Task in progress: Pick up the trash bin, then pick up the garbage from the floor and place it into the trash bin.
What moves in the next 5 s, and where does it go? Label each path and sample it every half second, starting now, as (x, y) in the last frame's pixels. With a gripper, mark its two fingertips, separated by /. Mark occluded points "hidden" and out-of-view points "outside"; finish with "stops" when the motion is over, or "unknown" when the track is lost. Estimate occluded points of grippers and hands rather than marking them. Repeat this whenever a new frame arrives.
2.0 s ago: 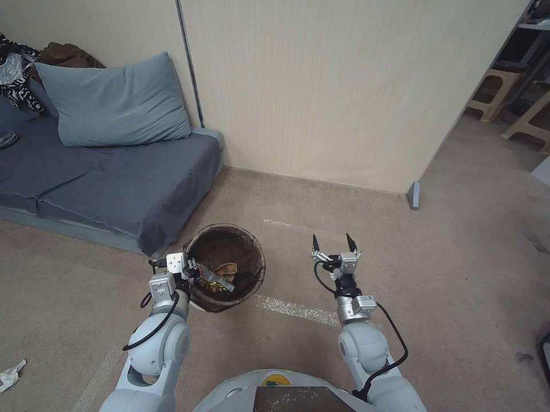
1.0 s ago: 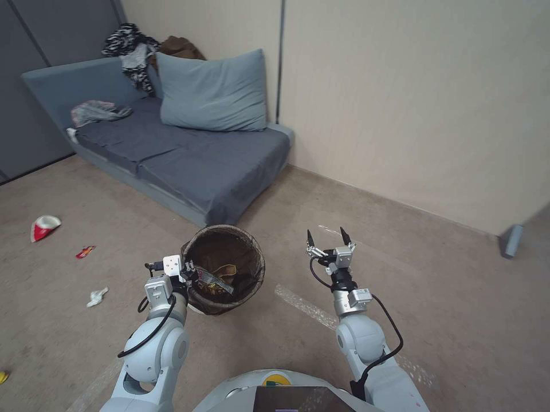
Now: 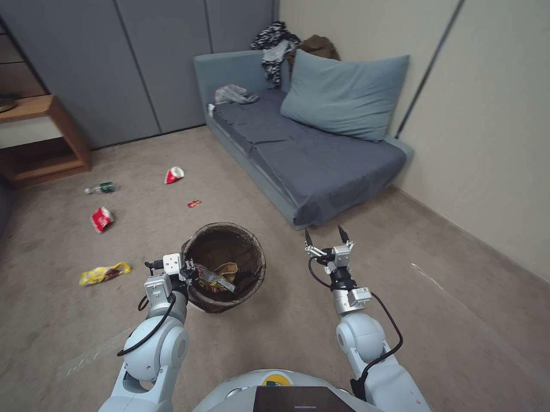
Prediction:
crumpled white tissue: hidden (252, 229) (265, 229) (288, 229) (290, 254) (292, 280) (294, 302) (295, 307) (296, 312) stops
small red candy wrapper: (194, 203) (240, 197) (273, 195) (298, 196) (301, 213) (304, 231) (306, 246) (307, 249) stops
crushed red and white paper cup: (174, 175) (225, 167) (262, 163) (290, 163) (291, 175) (292, 187) (293, 198) (294, 200) stops
robot's right gripper: (337, 225)/(306, 229) (335, 224)/(304, 229) (334, 223)/(303, 228) (340, 222)/(309, 226) (343, 222)/(312, 225) (342, 223)/(311, 226) (338, 221)/(307, 227) (334, 227)/(304, 235) (327, 257)/(301, 270) (320, 286)/(298, 299) (312, 295)/(292, 312)

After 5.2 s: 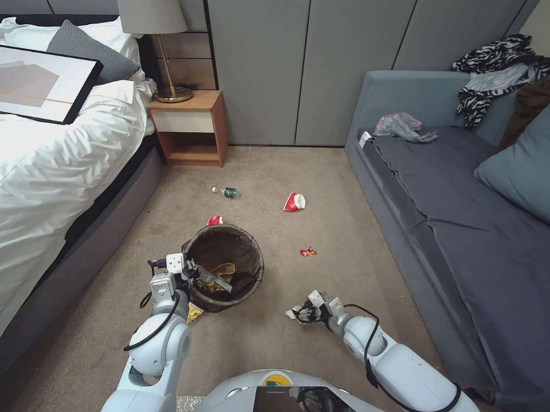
mesh trash bin with dark liner: (223, 268) (223, 267) (222, 266) (222, 266) (223, 266) (223, 268) (223, 268) (225, 270) (234, 273) stops
crumpled white tissue: (296, 312) (296, 312) (296, 312) (295, 311) (293, 307) (292, 303) (296, 300) (287, 245) (245, 251) (231, 257) (234, 267)
robot's left gripper: (189, 252)/(191, 251) (188, 251)/(190, 251) (188, 251)/(190, 250) (188, 250)/(190, 250) (188, 251)/(190, 250) (188, 251)/(190, 251) (188, 251)/(190, 251) (191, 254)/(193, 253) (204, 258)/(206, 257) stops
robot's right gripper: (310, 294)/(291, 310) (300, 295)/(281, 312) (297, 306)/(279, 324) (303, 312)/(288, 327) (300, 308)/(291, 316) (298, 308)/(297, 309) (298, 303)/(298, 303) (286, 245)/(286, 245) (235, 240)/(235, 240) (229, 260)/(229, 260) (238, 256)/(227, 269)

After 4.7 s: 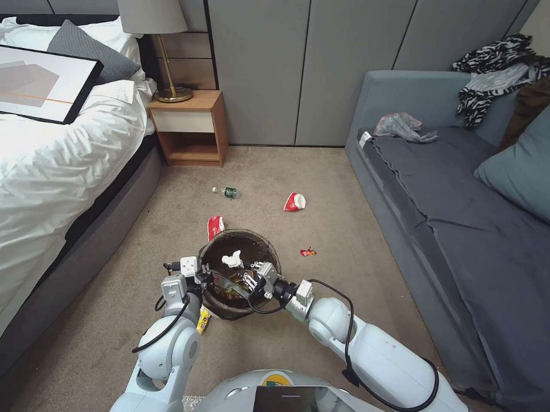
crumpled white tissue: (232, 259) (236, 271) (240, 284) stops
small red candy wrapper: (308, 252) (308, 252) (308, 252) (308, 252) (308, 252) (309, 261) (312, 276) (314, 288) stops
crushed red and white paper cup: (295, 203) (295, 203) (295, 203) (295, 203) (295, 203) (296, 208) (297, 217) (299, 225) stops
robot's right gripper: (232, 263)/(229, 267) (242, 252)/(227, 271) (257, 233)/(233, 261) (332, 226)/(299, 233) (358, 243)/(325, 245) (358, 238)/(325, 240) (357, 237)/(324, 239) (351, 237)/(319, 241) (331, 245)/(303, 250) (319, 266)/(295, 270) (322, 272)/(300, 278)

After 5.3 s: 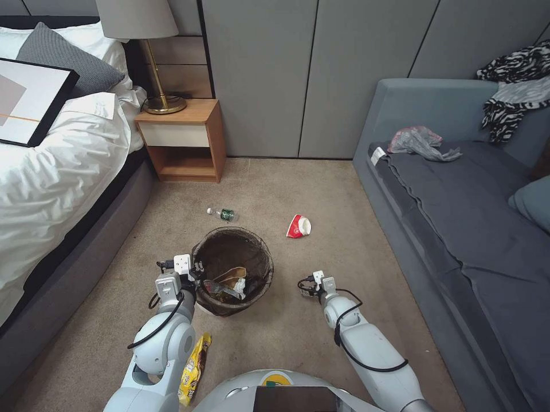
small red candy wrapper: (315, 292) (315, 292) (315, 292) (315, 292) (315, 292) (315, 292) (315, 292) (315, 291) (316, 287) (317, 269) (318, 251)
robot's right gripper: (322, 277)/(300, 282) (323, 284)/(299, 290) (325, 286)/(302, 291) (325, 284)/(302, 290) (323, 290)/(299, 289) (319, 295)/(295, 287) (322, 294)/(299, 285) (322, 298)/(302, 289) (321, 299)/(308, 293) (317, 298)/(317, 298) (317, 291)/(317, 291)

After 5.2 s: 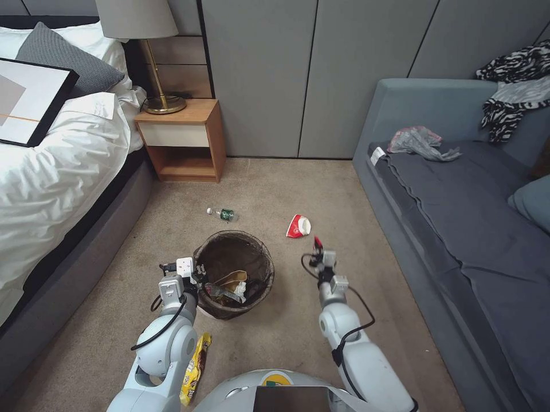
crumpled white tissue: (240, 290) (247, 295) hidden hidden hidden hidden (246, 291) (247, 291) (252, 285) (251, 285) (246, 288)
small red candy wrapper: (318, 244) (262, 209) (223, 260) (232, 264) (234, 277) (237, 289) (238, 296) (239, 295) (245, 291) (247, 293) (245, 298)
crushed red and white paper cup: (299, 227) (299, 227) (299, 227) (299, 227) (299, 227) (299, 227) (299, 227) (299, 231) (302, 254) (305, 279) (307, 290)
robot's left gripper: (200, 257)/(201, 257) (209, 261)/(210, 261) (211, 261)/(213, 261) (213, 260)/(214, 260) (211, 259)/(212, 259) (206, 258)/(208, 258) stops
robot's right gripper: (316, 251)/(316, 251) (255, 205)/(255, 205) (217, 256)/(217, 256) (227, 261)/(219, 268) (240, 251)/(217, 273) (284, 210)/(251, 228) (351, 239)/(318, 242) (348, 237)/(316, 240) (345, 236)/(313, 240) (328, 243)/(297, 251) (321, 280)/(294, 282)

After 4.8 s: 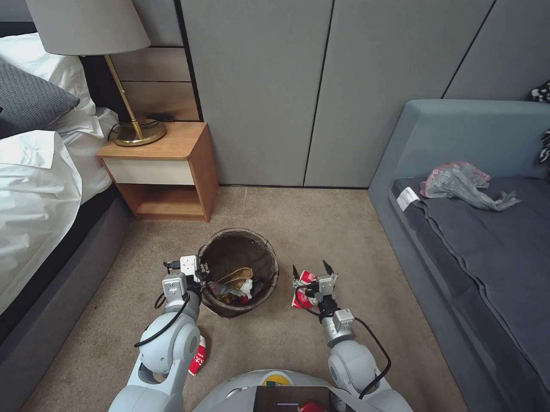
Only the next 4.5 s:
crushed red and white paper cup: (307, 290) (307, 290) (307, 290) (306, 280) (306, 270) (299, 255) (263, 220) (229, 258) (236, 274) (242, 284)
robot's right gripper: (320, 263)/(292, 267) (322, 296)/(295, 297) (317, 293)/(293, 294) (308, 283)/(296, 284) (307, 282)/(304, 282) (312, 249)/(310, 249) (270, 217)/(268, 219) (233, 251)/(232, 253) (242, 249)/(230, 262) (253, 238)/(227, 264)

